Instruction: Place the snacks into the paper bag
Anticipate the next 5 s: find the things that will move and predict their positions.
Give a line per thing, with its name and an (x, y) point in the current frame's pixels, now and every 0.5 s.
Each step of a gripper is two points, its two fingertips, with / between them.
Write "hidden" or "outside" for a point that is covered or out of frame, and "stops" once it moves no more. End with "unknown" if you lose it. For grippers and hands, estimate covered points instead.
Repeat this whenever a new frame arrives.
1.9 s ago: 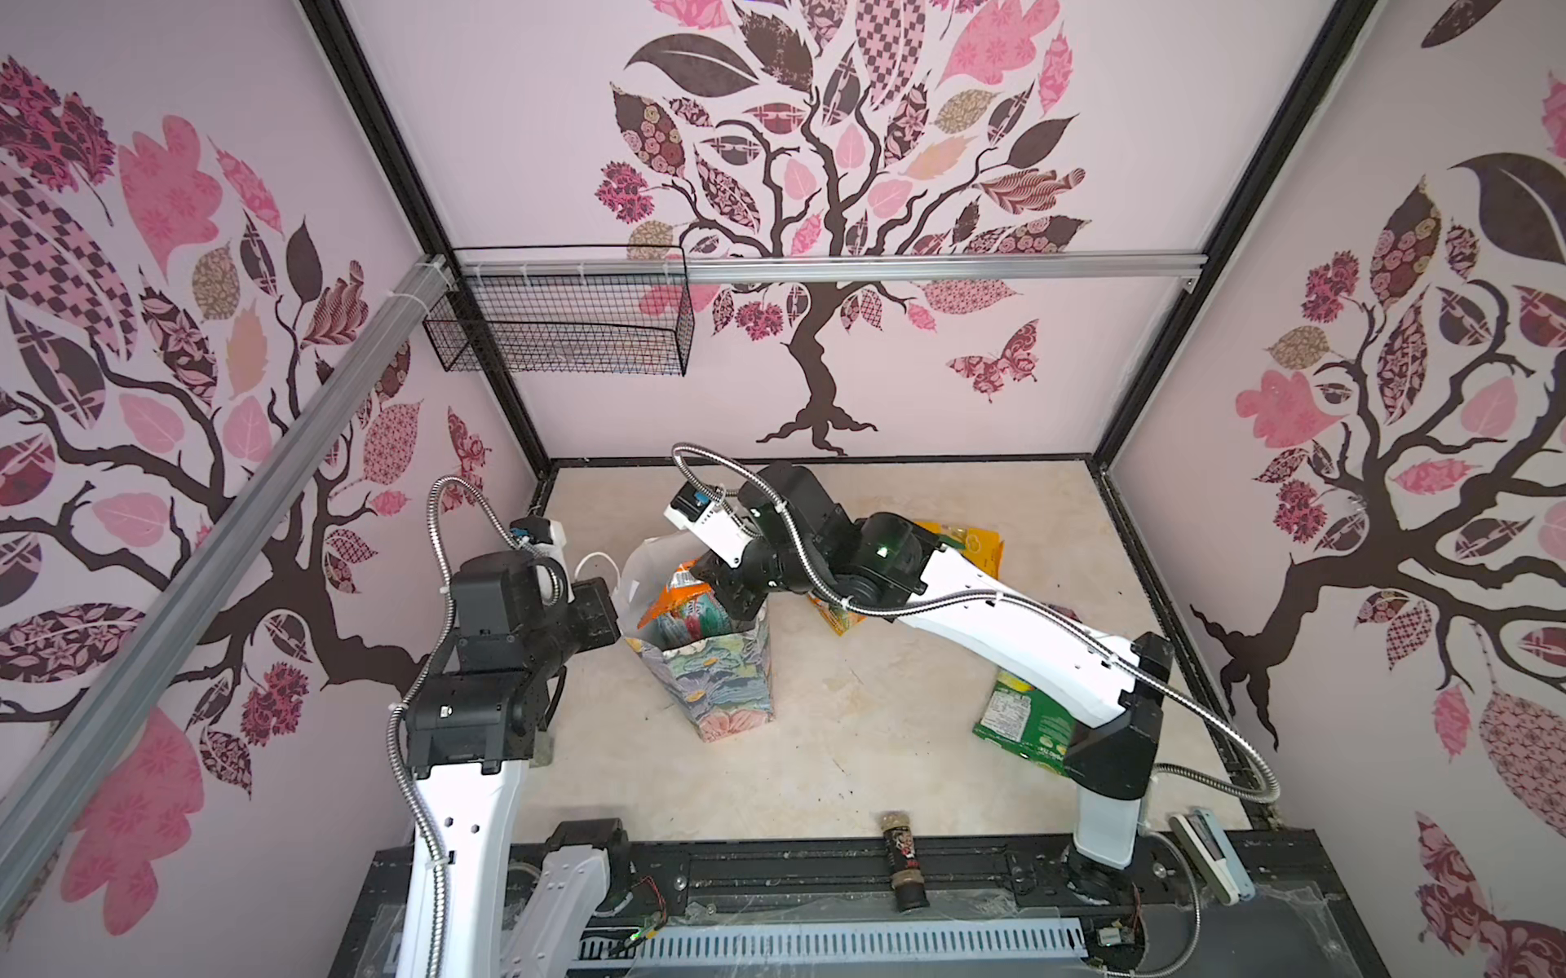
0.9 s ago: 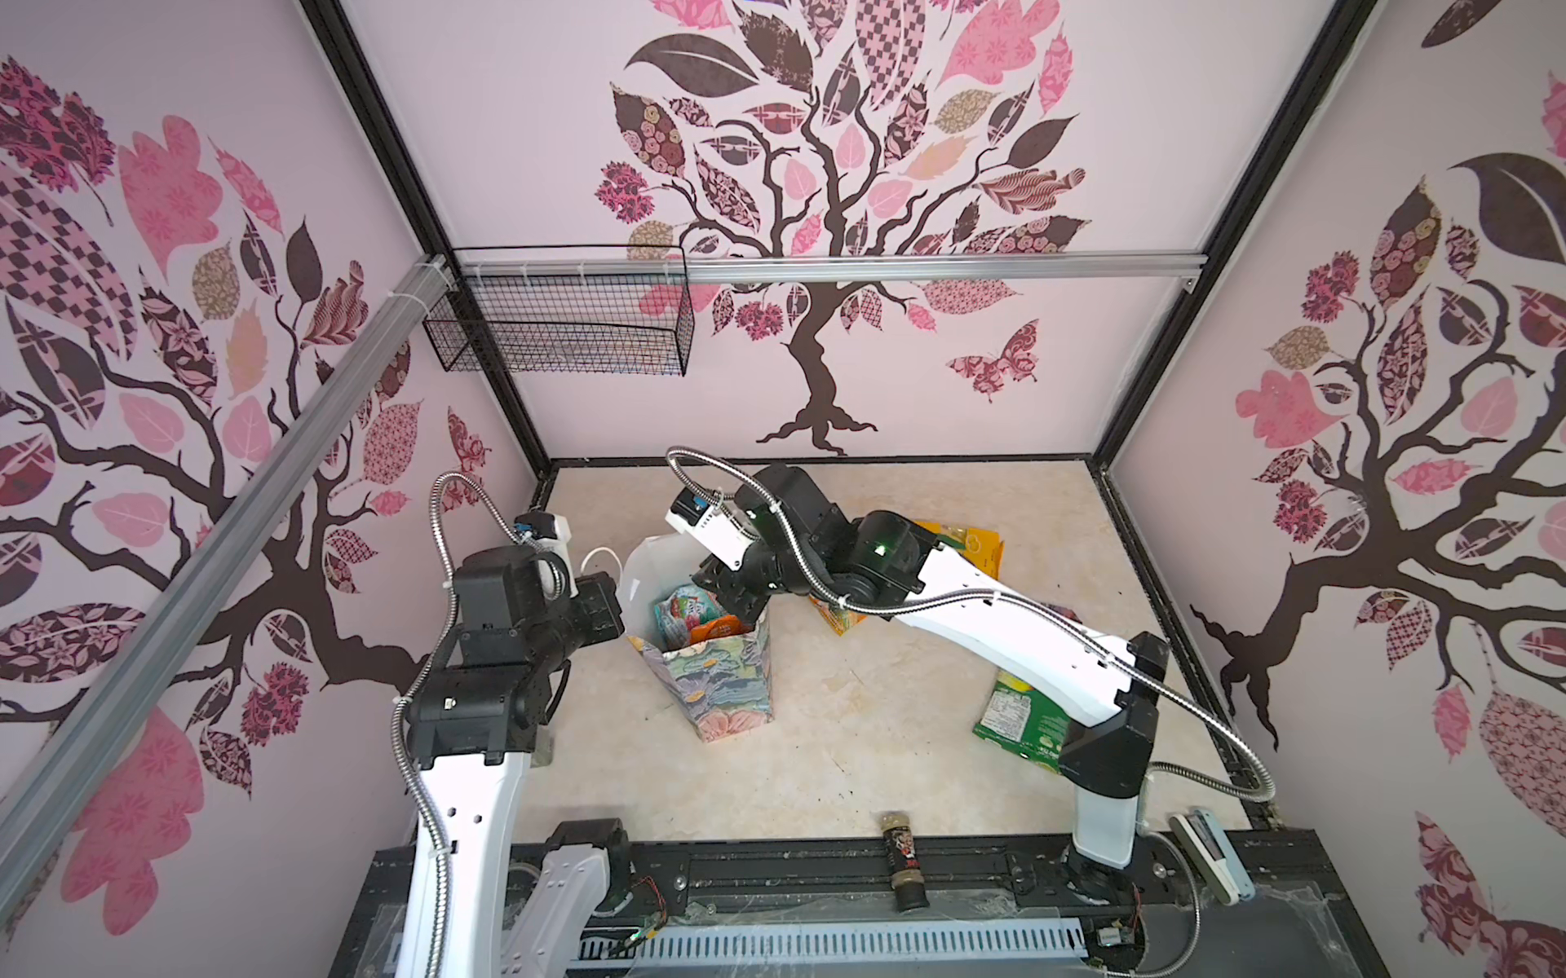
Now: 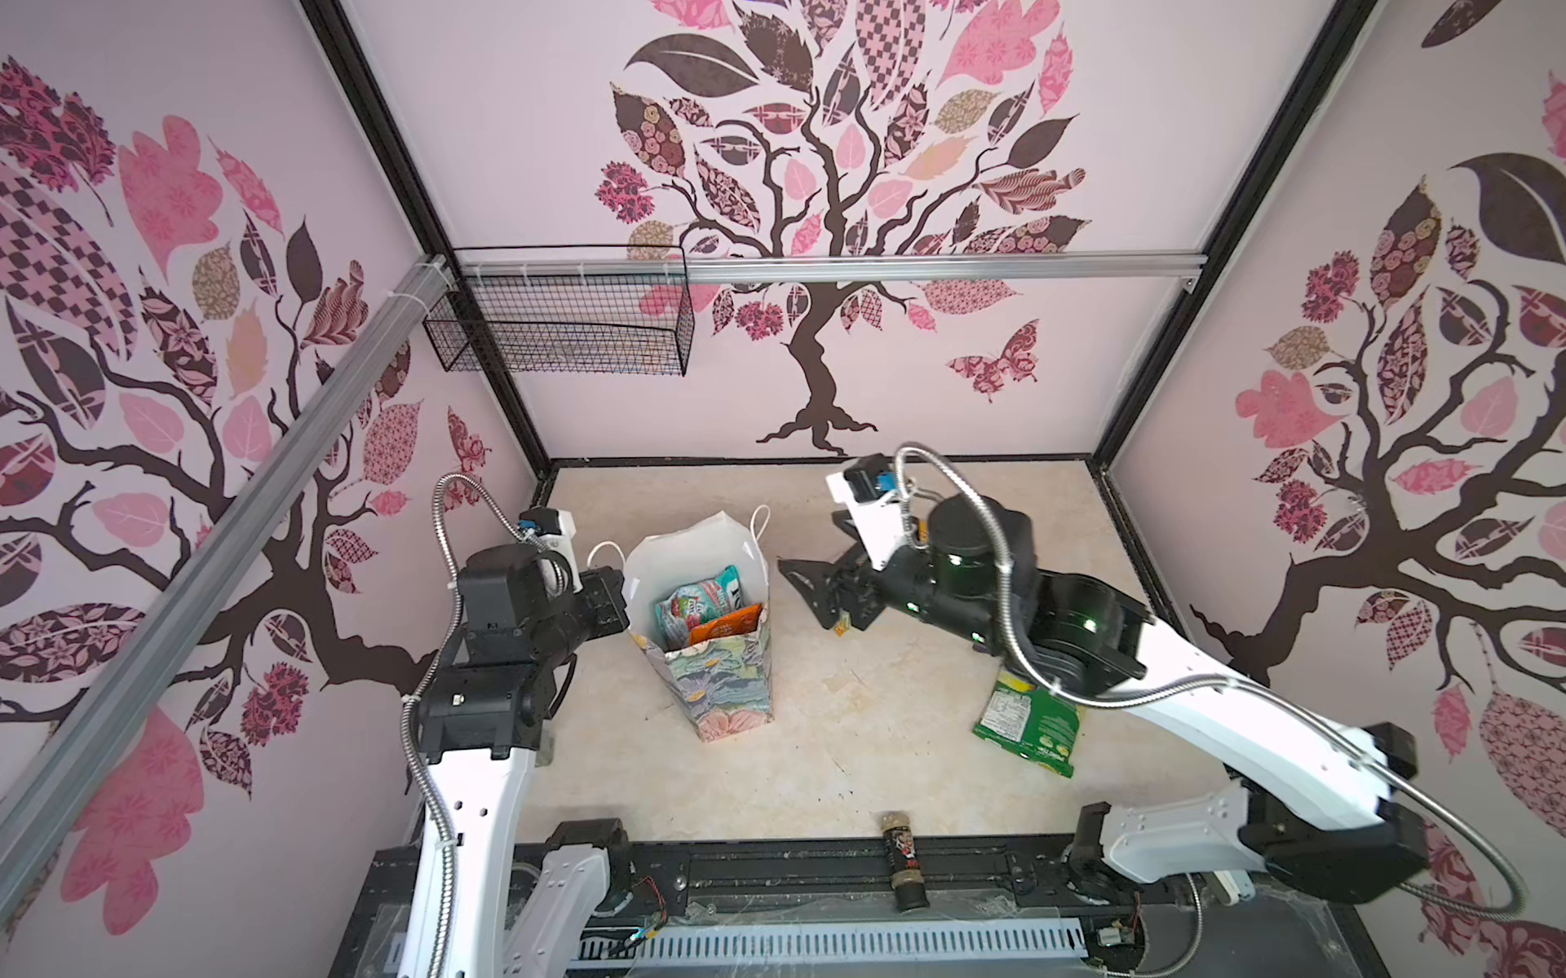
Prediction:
green snack packet: (1030, 719) (1030, 719) (1030, 719) (1030, 719) (1029, 719) (1022, 719) (980, 716) (915, 710) (903, 705) stops
right gripper: (778, 562)/(810, 606) (855, 605)/(868, 645) (922, 653)/(924, 689) (971, 689)/(967, 724) (980, 692)/(970, 725) (967, 690)/(959, 720) (924, 690)/(921, 717) (888, 698)/(893, 727) (915, 736)/(924, 770) (911, 747)/(923, 773) (906, 750)/(918, 770)

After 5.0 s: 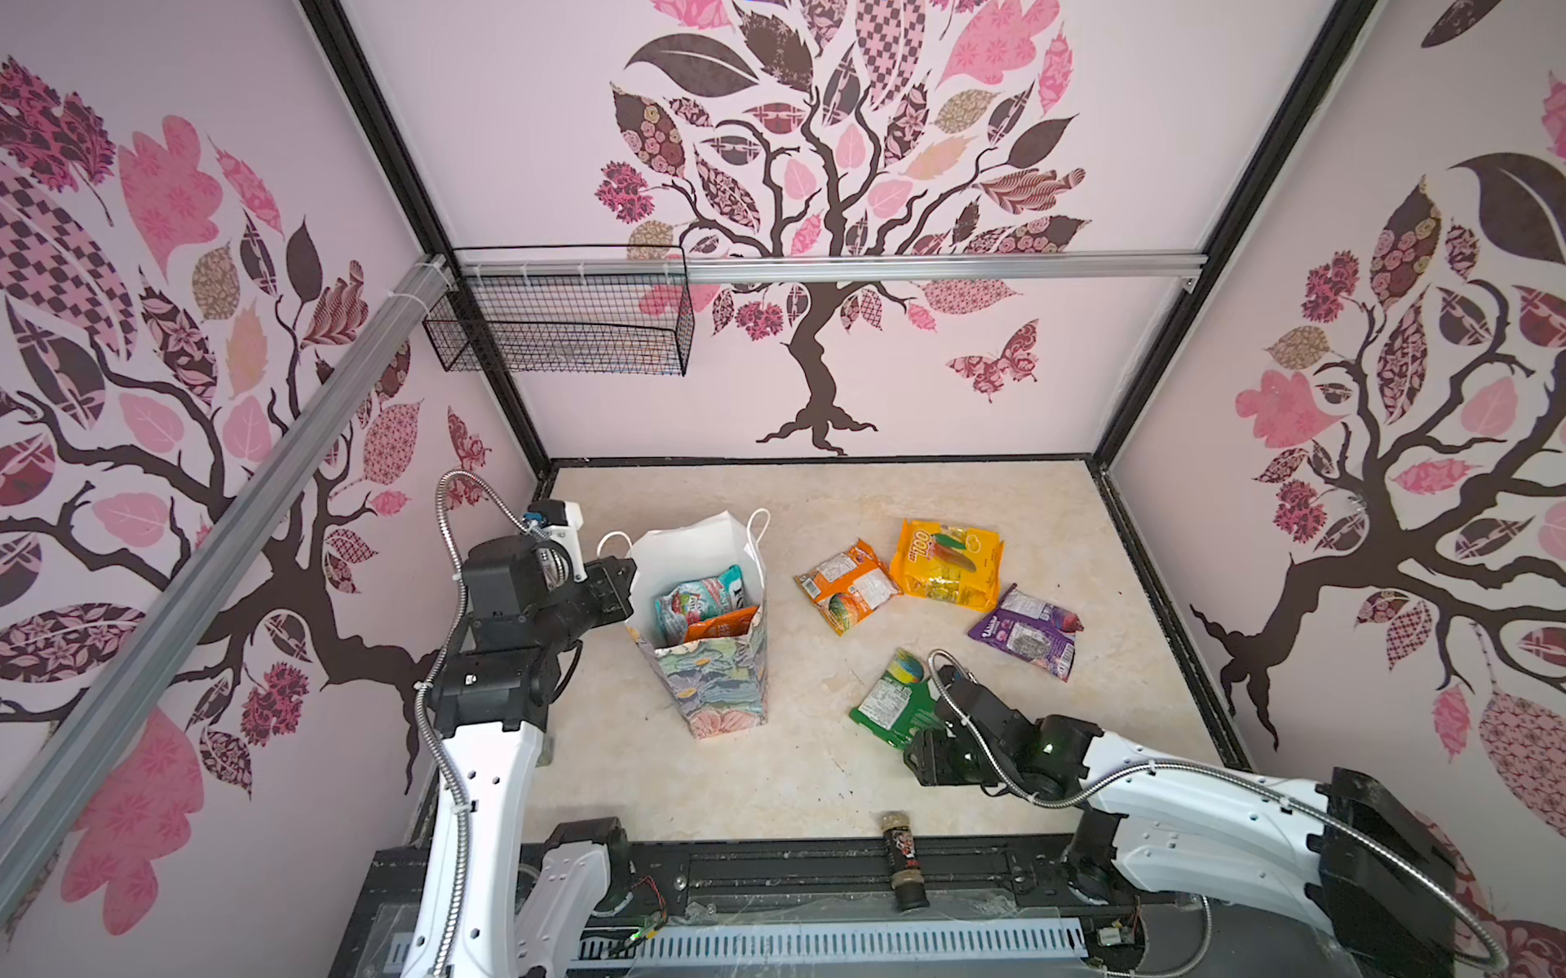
green snack packet: (903, 704) (903, 704) (903, 704) (903, 704) (908, 699) (905, 691) (894, 681) (878, 657) (865, 631) (845, 601) (817, 543)
right gripper: (905, 751)/(918, 770) (910, 752)/(920, 767) (914, 753)/(922, 764) (919, 751)/(924, 761) (917, 740)/(921, 750) (907, 725)/(912, 735) (898, 706)/(903, 715) (888, 681)/(893, 691) (873, 649)/(878, 659) (849, 608)/(853, 617) (820, 543)/(822, 553)

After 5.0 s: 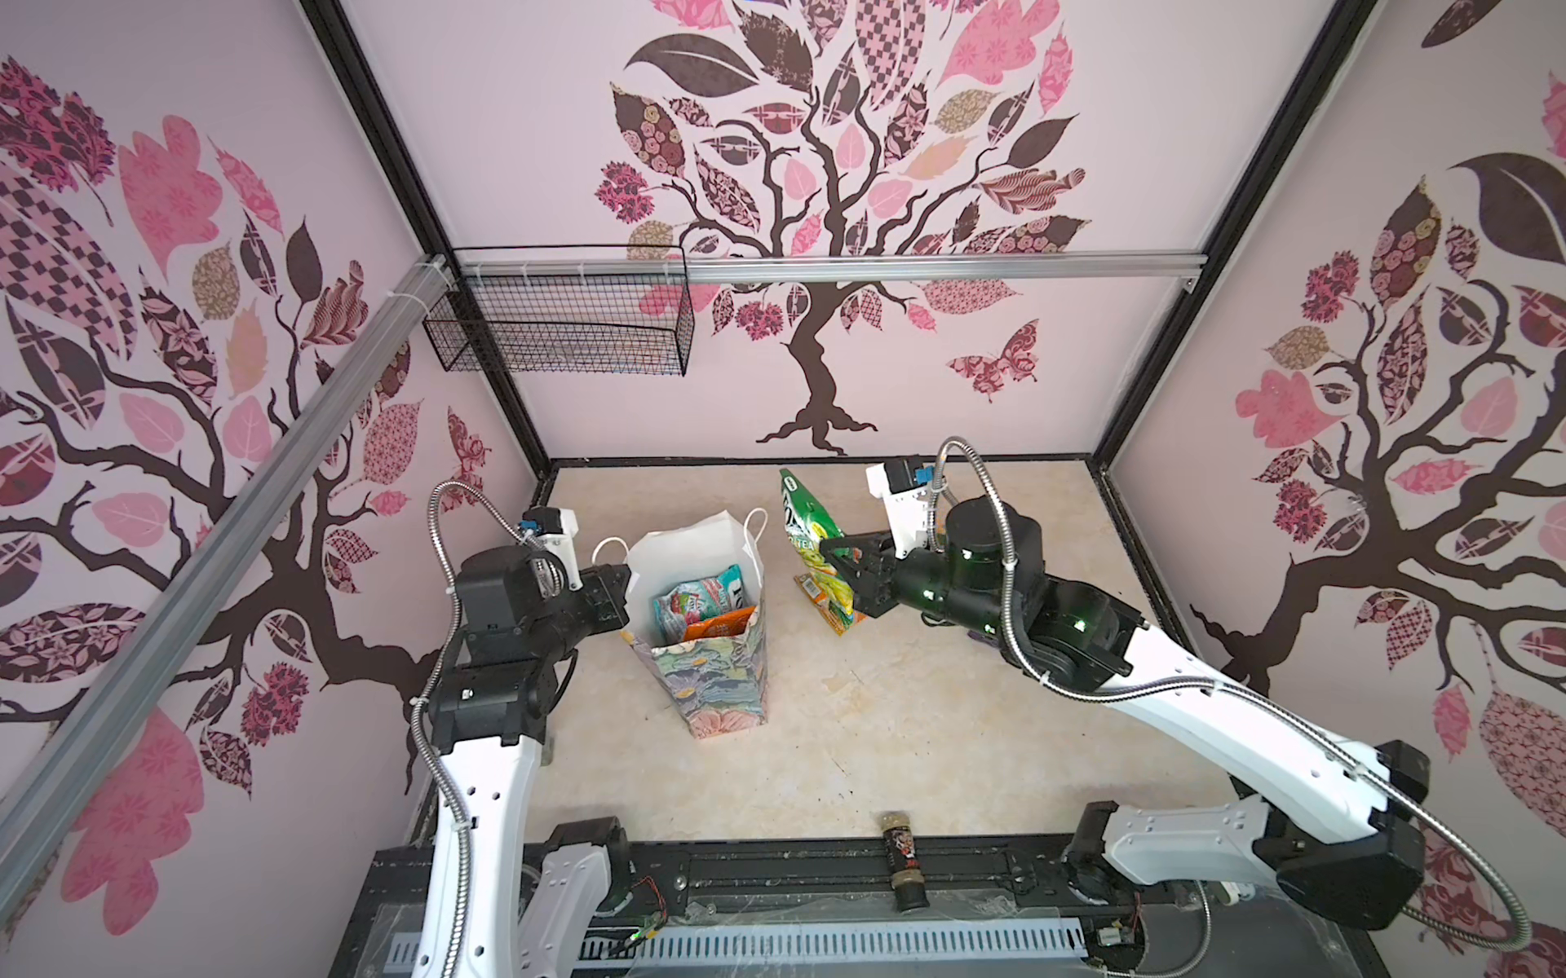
green snack packet: (817, 543) (805, 499) (736, 514) (697, 560) (673, 572) (658, 577) (655, 575) (652, 573) (658, 577) (658, 574) (667, 584)
right gripper: (820, 543)/(822, 553) (807, 496)/(810, 506) (729, 509)/(732, 518) (690, 560)/(692, 570) (666, 575)/(668, 584) (651, 579)/(653, 589) (648, 574)/(650, 584) (645, 569)/(647, 579) (651, 572)/(653, 582) (654, 572)/(650, 591) (687, 554)/(669, 581)

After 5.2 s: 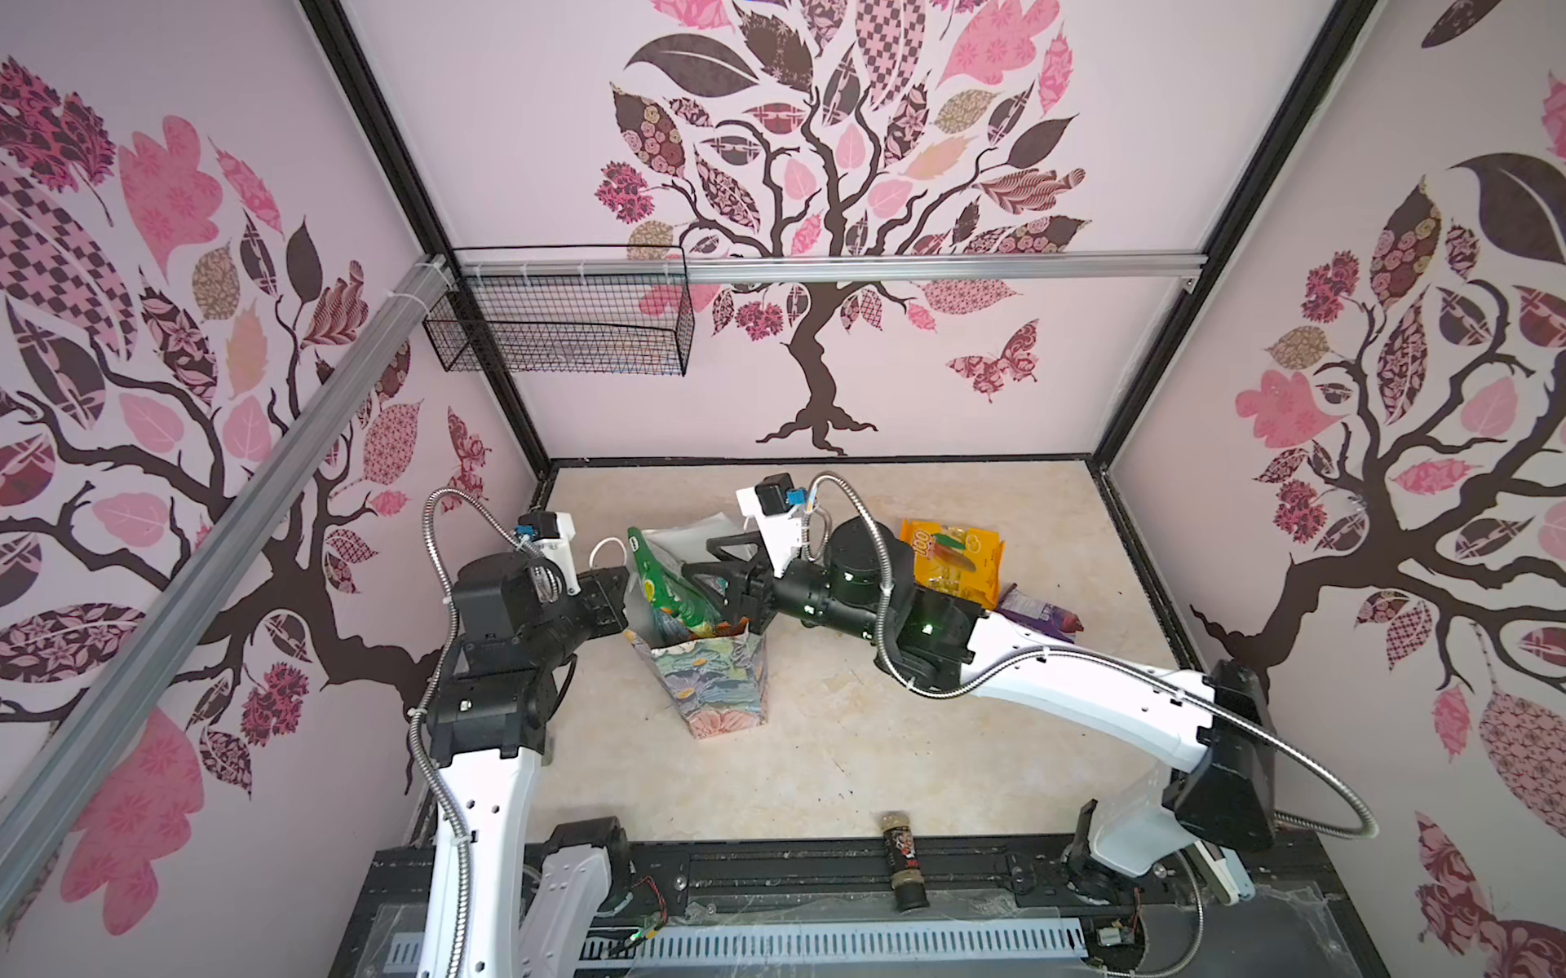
right gripper: (707, 543)/(683, 572) (717, 526)/(688, 557) (802, 532)/(786, 573) (886, 539)/(885, 588) (964, 557)/(962, 604) (996, 587)/(986, 619) (1000, 583)/(990, 616) (1018, 574)/(1003, 608) (1024, 585)/(1008, 614) stops

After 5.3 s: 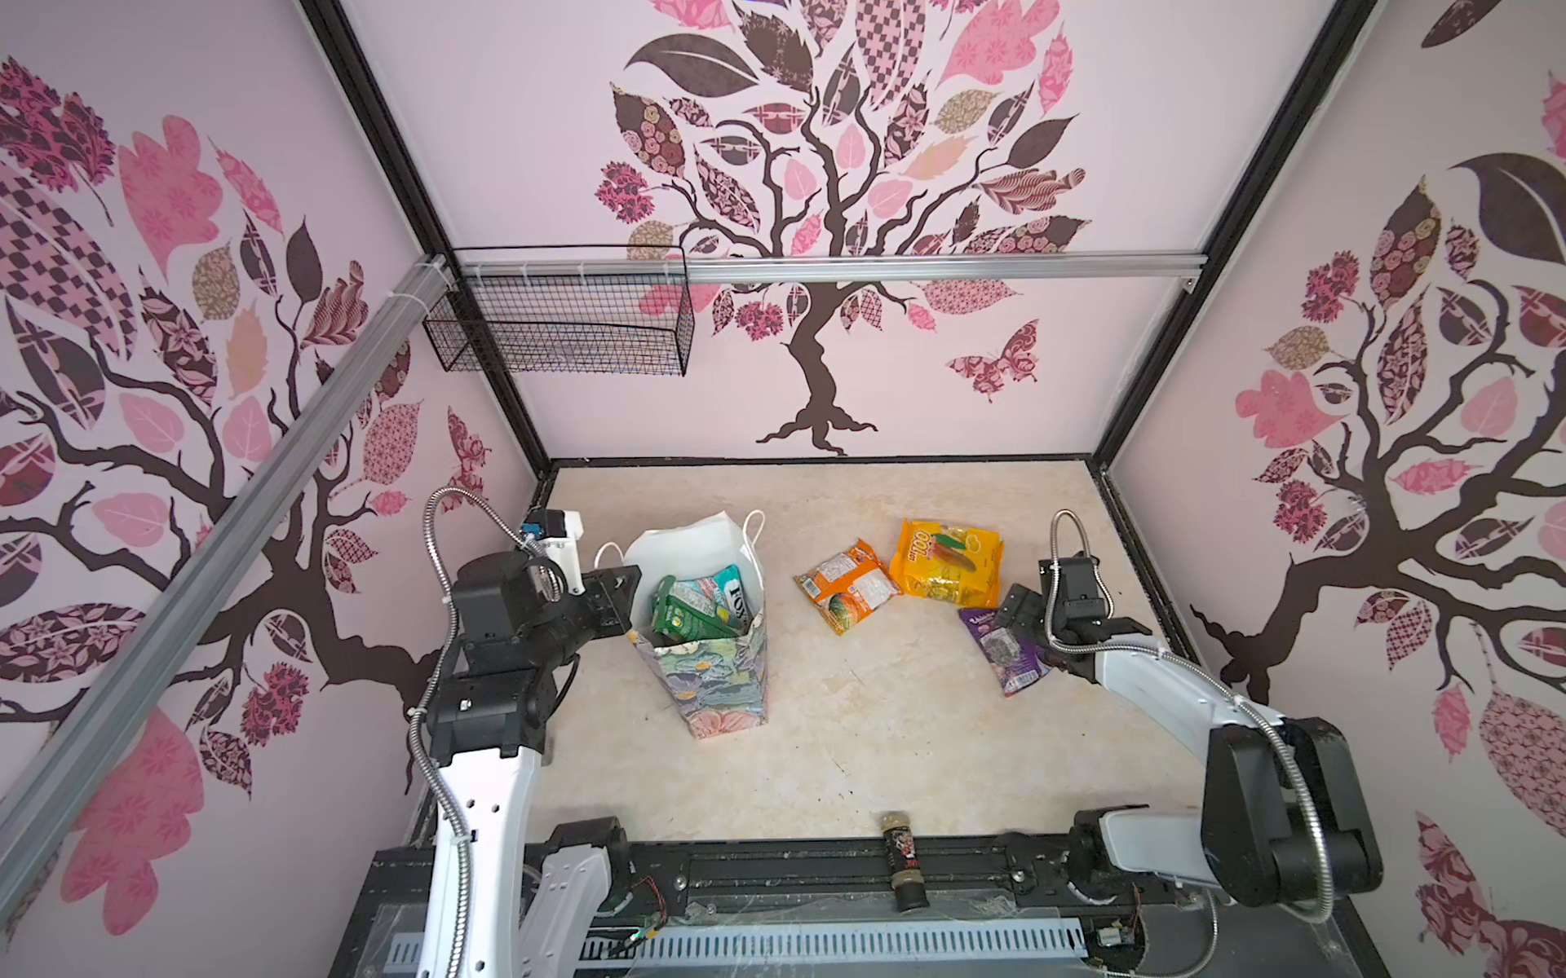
purple snack packet: (1011, 643) (1006, 641) (971, 653) (927, 645) (918, 645) (918, 645) (918, 645) (918, 645) (916, 644) (914, 642) (917, 625)
right gripper: (1011, 592)/(998, 621) (998, 597)/(984, 626) (974, 631)/(959, 653) (920, 633)/(903, 653) (942, 636)/(932, 658) (976, 665)/(967, 687) (968, 660)/(959, 680) (960, 655)/(952, 673) (958, 654)/(952, 668) (961, 657)/(957, 667) (954, 634)/(952, 644)

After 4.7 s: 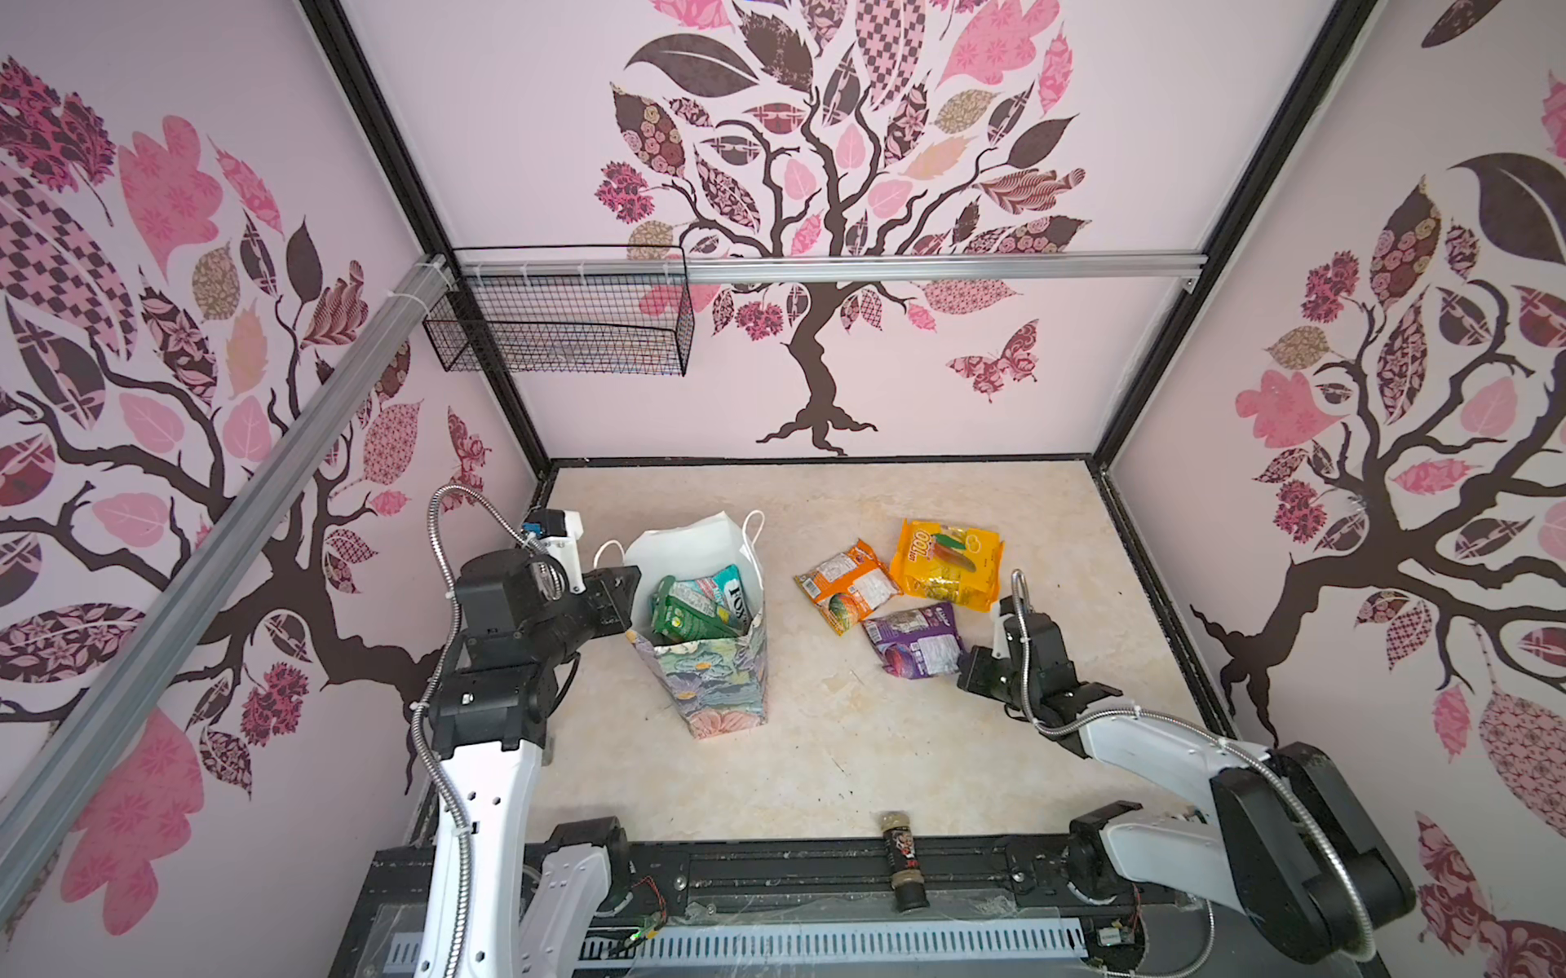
purple snack packet: (913, 641) (920, 614) (927, 588) (880, 538) (785, 495) (723, 480) (705, 533) (690, 575) (694, 572) (712, 562) (724, 572)
right gripper: (962, 658)/(959, 667) (948, 619)/(947, 628) (935, 580)/(935, 588) (901, 526)/(903, 533) (807, 480)/(807, 488) (723, 464)/(724, 474) (694, 509)/(695, 519) (671, 545)/(674, 555) (681, 542)/(684, 552) (709, 536)/(712, 546) (724, 557)/(729, 567)

